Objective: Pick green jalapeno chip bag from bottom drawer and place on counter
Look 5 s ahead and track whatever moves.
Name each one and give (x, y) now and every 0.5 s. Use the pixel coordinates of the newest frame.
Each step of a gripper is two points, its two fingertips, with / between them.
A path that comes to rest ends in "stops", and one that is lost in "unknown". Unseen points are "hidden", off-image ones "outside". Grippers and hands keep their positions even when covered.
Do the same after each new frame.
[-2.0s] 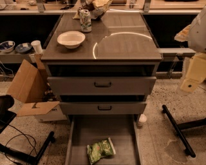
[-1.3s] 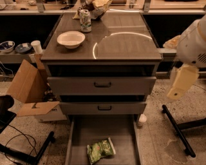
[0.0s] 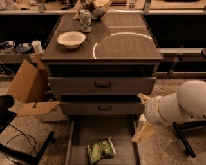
white robot gripper with yellow fingers: (138, 95)/(133, 141) (136, 96)/(131, 142) (125, 105)/(120, 146) (114, 115)/(109, 150) (111, 118)/(106, 151) (110, 120)/(104, 153) (111, 120)/(104, 150) (115, 126)/(107, 153) (118, 134)/(110, 158) (115, 138)/(107, 160) (108, 140)/(103, 158)

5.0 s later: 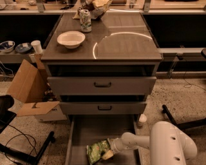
green jalapeno chip bag: (99, 151) (96, 151) (94, 151) (94, 149) (93, 142) (95, 126) hidden hidden hidden (90, 103) (94, 95)
white robot gripper with yellow fingers: (108, 140)/(103, 158) (105, 143)/(102, 152) (103, 145)/(101, 150) (101, 143)/(100, 147) (97, 137)/(97, 140) (99, 120)/(98, 123) (98, 105)/(97, 108) (97, 104)/(96, 107) (95, 102)/(95, 106) (92, 97)/(91, 100) (95, 87)/(94, 91)

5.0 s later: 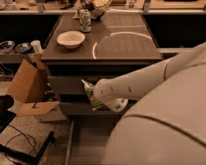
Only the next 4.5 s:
green jalapeno chip bag: (94, 95) (91, 93) (89, 92) (95, 78) (98, 56) (105, 36) (125, 18) (129, 14) (128, 14) (120, 23)
white robot gripper with yellow fingers: (95, 87)/(94, 91) (92, 85)/(91, 89) (89, 83)/(88, 88) (98, 71)/(96, 76) (101, 49)/(99, 54) (108, 28)/(106, 32) (124, 10)/(122, 13) (129, 6)/(125, 8) (130, 6)/(123, 9) (137, 5)/(115, 9)

